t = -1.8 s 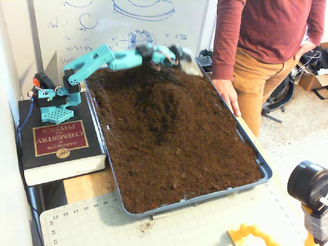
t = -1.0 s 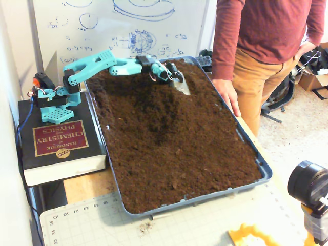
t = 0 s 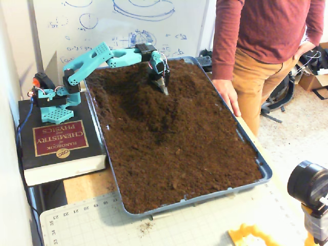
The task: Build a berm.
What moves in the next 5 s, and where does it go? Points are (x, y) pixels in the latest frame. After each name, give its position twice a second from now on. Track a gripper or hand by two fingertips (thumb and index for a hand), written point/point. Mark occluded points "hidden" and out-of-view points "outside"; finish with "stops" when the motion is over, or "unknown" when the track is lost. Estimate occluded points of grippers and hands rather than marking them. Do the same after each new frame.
flat metal scraper: (161, 85) (163, 78) (183, 74) (179, 86) (168, 88) (165, 79) (166, 72) (168, 78) (167, 80) (161, 80) (159, 78)
robot gripper: (163, 84)/(167, 83) (163, 75)/(167, 73) (180, 71)/(184, 69) (176, 82)/(179, 80) (168, 83)/(171, 82) (165, 75)/(169, 73) (165, 69)/(169, 67) (167, 75)/(170, 73) (167, 77)/(170, 75) (161, 77)/(164, 75) (159, 75)/(162, 74)

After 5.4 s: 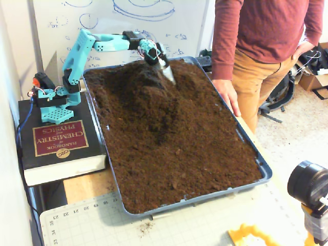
flat metal scraper: (166, 71) (204, 70) (199, 119) (194, 118) (186, 115) (174, 114) (167, 110) (177, 102) (190, 94) (182, 95) (166, 94)
robot gripper: (165, 68)/(168, 66) (205, 69)/(207, 67) (201, 117)/(203, 115) (197, 117)/(199, 115) (187, 114)/(190, 113) (176, 112)/(179, 111) (169, 108)/(172, 106) (178, 100)/(181, 98) (191, 92)/(193, 90) (180, 92)/(183, 90) (166, 92)/(169, 90)
hand on the left: (237, 102)/(240, 116) (237, 102)/(240, 116) (237, 102)/(240, 116) (201, 74)/(200, 88) (171, 73)/(173, 86) (145, 82)/(150, 91) (133, 85)/(137, 95) (161, 80)/(163, 92) (199, 74)/(198, 88) (190, 64)/(189, 75) (251, 115)/(229, 127)
hand on the right: (297, 48)/(292, 59) (297, 48)/(292, 59) (296, 49)/(290, 61) (281, 54)/(273, 66) (265, 53)/(256, 65) (253, 47)/(245, 59) (249, 45)/(241, 57) (250, 48)/(242, 60) (253, 51)/(244, 63) (266, 52)/(257, 63) (283, 52)/(274, 64)

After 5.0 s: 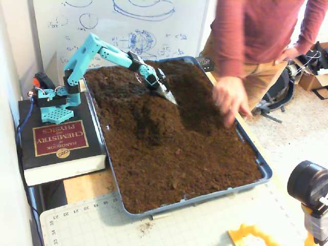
flat metal scraper: (166, 94) (151, 87) (125, 74) (111, 78) (111, 88) (120, 87) (132, 84) (136, 75) (122, 74) (110, 89) (117, 95)
robot gripper: (166, 92)/(169, 90) (151, 85)/(154, 83) (126, 70)/(129, 68) (112, 74)/(116, 73) (113, 84)/(116, 83) (122, 83)/(125, 82) (133, 79)/(137, 78) (136, 70)/(139, 68) (122, 69)/(126, 68) (111, 83)/(115, 82) (117, 90)/(121, 89)
hand on the left: (251, 115)/(229, 127) (254, 107)/(246, 119) (239, 97)/(237, 111) (233, 95)/(234, 108) stops
hand on the right: (283, 52)/(274, 64) (291, 51)/(282, 62) (293, 51)/(285, 61) (295, 51)/(287, 62) (297, 52)/(288, 64) (298, 52)/(290, 64) stops

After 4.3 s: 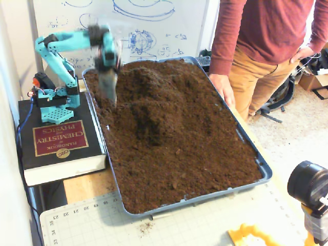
flat metal scraper: (108, 86) (114, 93) (121, 99) (123, 103) (124, 100) (130, 92) (136, 85) (140, 80) (134, 71) (116, 67) (105, 82)
robot gripper: (109, 80)/(113, 79) (114, 87)/(119, 86) (120, 94)/(124, 93) (122, 98)/(126, 97) (124, 96)/(128, 95) (130, 88)/(134, 87) (136, 80)/(140, 79) (140, 76)/(144, 75) (134, 67)/(138, 66) (116, 63)/(120, 62) (105, 77)/(109, 76)

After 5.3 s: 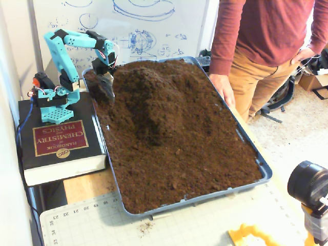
flat metal scraper: (106, 87) (104, 84) (108, 81) (112, 81) (119, 77) (131, 69) (143, 57) (170, 36) (188, 56) (193, 60) (180, 70)
robot gripper: (106, 81)/(110, 80) (105, 77)/(109, 76) (110, 75)/(114, 74) (113, 75)/(117, 74) (121, 72)/(125, 71) (132, 66)/(137, 65) (143, 54)/(146, 52) (170, 36)/(172, 34) (187, 56)/(189, 53) (192, 59)/(195, 56) (179, 67)/(182, 65)

